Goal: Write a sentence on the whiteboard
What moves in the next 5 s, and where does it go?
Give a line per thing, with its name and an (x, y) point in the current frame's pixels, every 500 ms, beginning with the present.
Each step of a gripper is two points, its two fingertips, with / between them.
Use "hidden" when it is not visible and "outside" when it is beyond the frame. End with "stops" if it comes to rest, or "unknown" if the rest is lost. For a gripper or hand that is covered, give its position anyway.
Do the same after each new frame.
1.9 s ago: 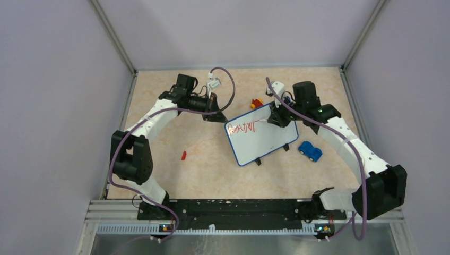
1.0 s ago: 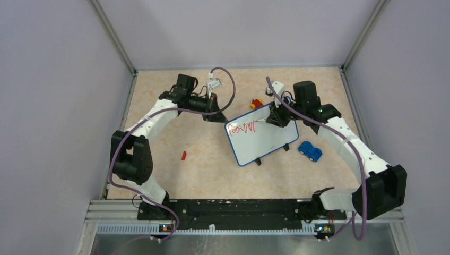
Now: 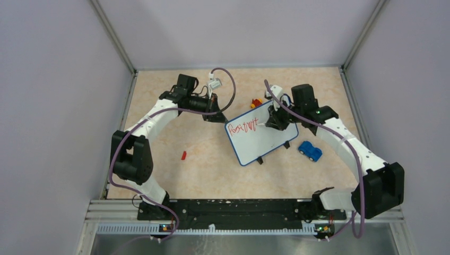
white marker with red tip: (266, 125) (268, 122) (269, 119) (269, 118) (269, 118) (270, 118) (271, 116) (271, 119) (268, 125) (269, 124) (275, 120)
robot's right gripper: (267, 123)/(268, 123) (269, 123)/(270, 122) (269, 118)/(270, 117) (269, 117)/(270, 116) (270, 117)/(271, 116) (270, 118)/(271, 117) (272, 114)/(273, 113) (272, 119)/(273, 118) (267, 126)/(267, 125) (272, 122)/(273, 121) (276, 119)/(277, 118)

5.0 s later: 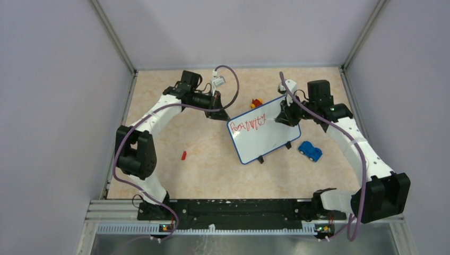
white marker with red tip: (276, 120) (277, 117) (278, 116) (280, 116) (281, 116) (281, 111) (279, 111) (280, 112) (280, 113) (281, 114) (281, 110)
robot's right gripper: (277, 119)/(277, 118) (278, 116)/(279, 116) (281, 114)/(281, 114) (281, 115)/(282, 114) (281, 119)/(282, 118) (281, 110)/(282, 109) (279, 112)/(280, 111) (281, 112)/(282, 111) (282, 112)/(282, 111) (282, 119)/(282, 118) (282, 110)/(282, 109)

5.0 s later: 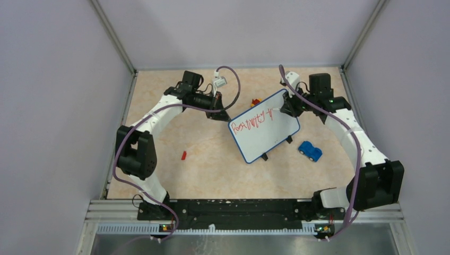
blue-framed whiteboard: (265, 126) (265, 126) (265, 126) (265, 125) (264, 126) (264, 126) (264, 127) (255, 135) (245, 142) stops
white marker with red tip: (281, 109) (282, 109) (283, 111) (283, 116) (293, 106) (305, 101) (307, 100) (306, 101) (304, 103) (302, 104) (300, 105)
robot's left gripper: (231, 120)/(231, 120) (231, 120)/(231, 120) (231, 120)/(231, 120) (231, 120)/(231, 120) (231, 82)/(235, 92) (278, 152)/(274, 161) (267, 156)/(263, 162) (259, 165)/(258, 165) (249, 172)/(242, 178) (262, 142)/(260, 154) (221, 109)/(226, 115)
robot's right gripper: (282, 109)/(282, 108) (281, 110)/(282, 109) (283, 109)/(284, 108) (283, 116)/(284, 116) (292, 106)/(292, 105) (308, 100)/(309, 100) (308, 99)/(309, 99) (308, 100)/(308, 99) (306, 103)/(306, 102) (306, 103)/(306, 102) (301, 104)/(302, 104)

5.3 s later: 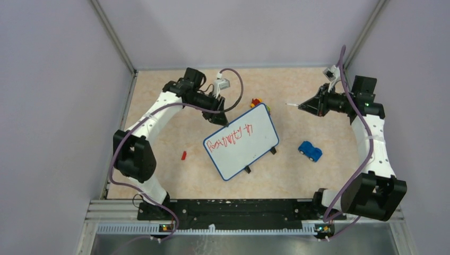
white marker with red tip: (298, 106) (298, 106) (296, 112) (277, 134) (263, 144) (251, 150) (243, 156) (241, 158) (240, 155) (241, 155) (243, 153)
robot's left gripper: (226, 122)/(229, 125) (234, 128)/(234, 128) (238, 122)/(238, 122) stops
robot's right gripper: (300, 106)/(300, 105) (300, 107)/(300, 106) (299, 109)/(300, 109) (277, 136)/(277, 135) (259, 150)/(259, 148) (251, 149)/(251, 147) (243, 155)/(243, 154) stops

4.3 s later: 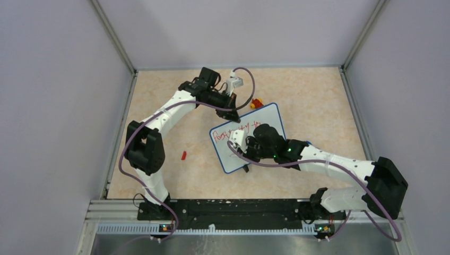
white marker with red tip: (240, 156) (242, 154) (244, 152) (244, 156) (243, 160) (247, 153) stops
robot's right gripper: (240, 155)/(240, 153) (241, 156)/(241, 155) (244, 151)/(244, 150) (245, 156)/(245, 154) (243, 160)/(243, 159) (246, 152)/(246, 151) (246, 153)/(247, 152) (248, 155)/(249, 153) (250, 152)/(251, 151) stops

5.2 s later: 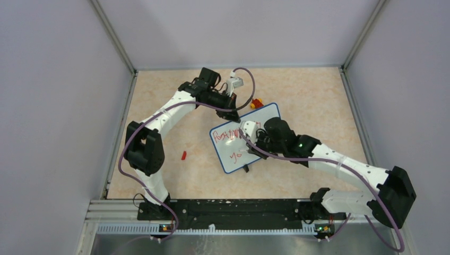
white marker with red tip: (249, 151) (249, 149) (252, 152) (254, 152) (255, 149) (256, 150) (257, 150) (257, 148) stops
robot's right gripper: (249, 150)/(249, 148) (248, 148)/(249, 147) (252, 150)/(252, 149) (255, 152)/(256, 151) (256, 148)/(256, 146) (257, 150)/(257, 149) (259, 150)/(260, 148) (257, 147)/(258, 145) (258, 146)/(259, 145) (260, 151)/(261, 150) (260, 146)/(261, 145)

